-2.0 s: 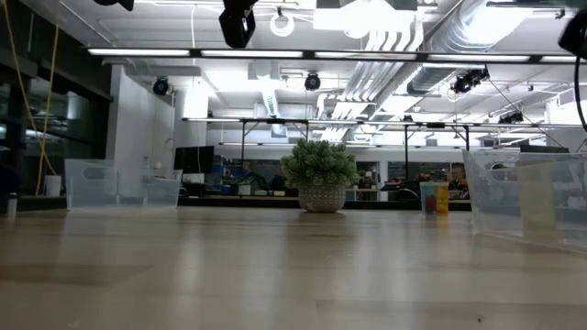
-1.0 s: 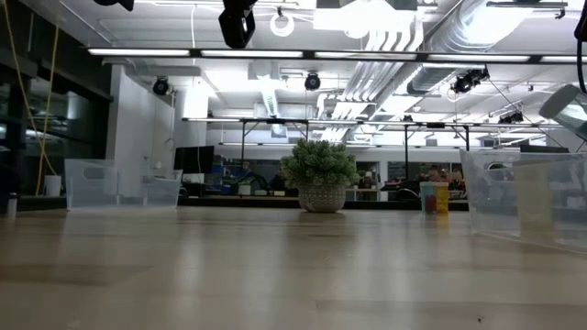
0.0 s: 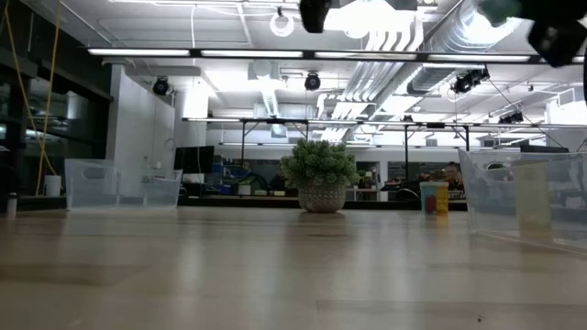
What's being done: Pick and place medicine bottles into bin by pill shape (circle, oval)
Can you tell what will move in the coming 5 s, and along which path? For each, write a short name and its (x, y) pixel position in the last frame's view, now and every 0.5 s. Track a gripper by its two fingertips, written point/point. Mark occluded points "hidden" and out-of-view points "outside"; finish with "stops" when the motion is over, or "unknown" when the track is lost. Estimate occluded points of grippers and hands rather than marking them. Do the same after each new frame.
green bottle with white cap: (501, 6) (456, 4) (412, 2) hidden hidden hidden hidden hidden hidden (393, 16) (391, 19)
robot's left gripper: outside (411, 8)/outside (402, 31)/outside outside outside outside outside outside (407, 8)/outside (392, 43)/(397, 30) (392, 44)/(396, 31)
robot's right gripper: outside/(476, 5) outside outside outside outside outside outside outside outside outside outside/(398, 7)

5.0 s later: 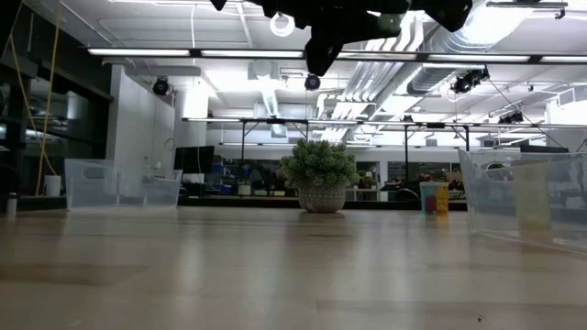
green bottle with white cap: (391, 19) (391, 17) (391, 17) (395, 15) (431, 34) (507, 91) (582, 147) (573, 183) (566, 198) stops
robot's left gripper: (392, 44)/(396, 31) (392, 44)/(396, 31) (392, 44)/(396, 31) (393, 43)/(399, 24) (370, 35)/outside outside outside outside outside outside outside
robot's right gripper: outside/(398, 7) outside outside outside outside outside/(582, 34) outside/(573, 126) (577, 154)/(563, 159) (575, 172)/(560, 176) outside/(565, 177) (581, 82)/(544, 99)

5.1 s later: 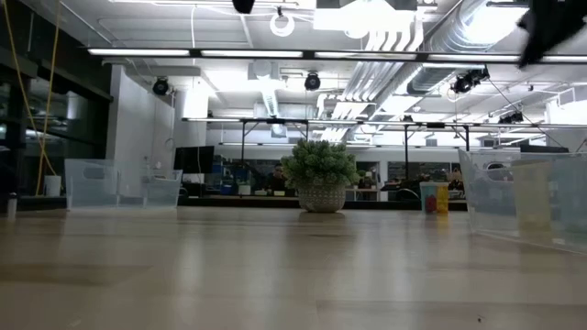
robot's right gripper: (541, 43)/(516, 68) outside outside outside outside outside (384, 84)/(406, 93) (433, 147)/(456, 148) (420, 174)/(443, 176) (434, 169)/(455, 169) (446, 168)/(448, 169)

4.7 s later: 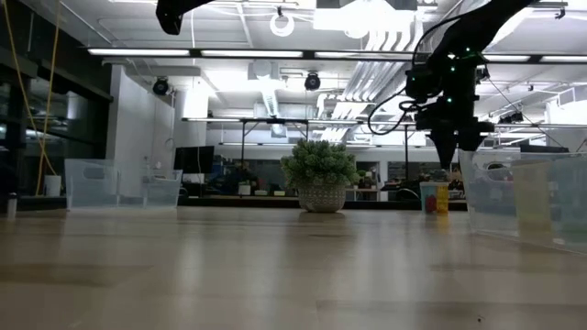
amber medicine bottle: (442, 198) (442, 198) (442, 198) (442, 198) (442, 198) (442, 198) (444, 198) (448, 167) (459, 107) (473, 41) (481, 1)
robot's right gripper: (446, 169)/(462, 169) (450, 169)/(445, 169) (448, 181)/(440, 180) (449, 187)/(438, 186) (445, 187)/(440, 187) (444, 187)/(440, 187) (445, 187)/(442, 186) (450, 157)/(448, 157) (460, 95)/(460, 97) (434, 13)/(430, 26) outside

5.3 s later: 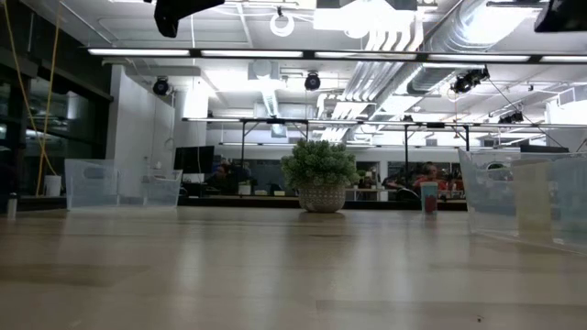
amber medicine bottle: hidden (585, 176) (580, 181) (574, 186) (572, 187) (568, 194) stops
robot's right gripper: outside outside outside (585, 162)/(574, 161) (585, 162)/(573, 161) outside/(579, 161) outside (388, 13)/(387, 50) outside/(342, 28) outside/(341, 24) (350, 54)/(365, 73)

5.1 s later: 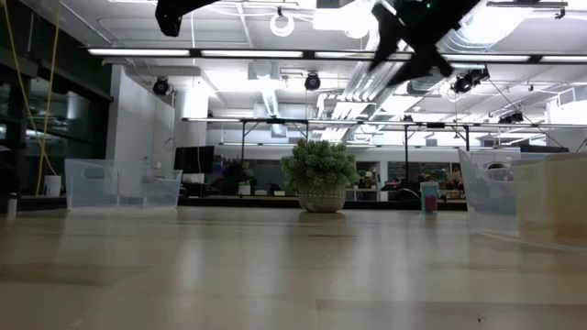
pale green translucent medicine bottle: (427, 196) (427, 196) (427, 196) (427, 196) (427, 196) (425, 194) (415, 177) (405, 133) (438, 109) (492, 86) hidden
robot's right gripper: (368, 75)/(386, 87) (410, 149)/(434, 150) (417, 185)/(441, 185) (416, 190)/(435, 191) (420, 190)/(431, 190) (420, 190)/(431, 190) (407, 172)/(417, 172) (396, 122)/(404, 122) (419, 108)/(426, 111) (525, 22)/(523, 41) outside

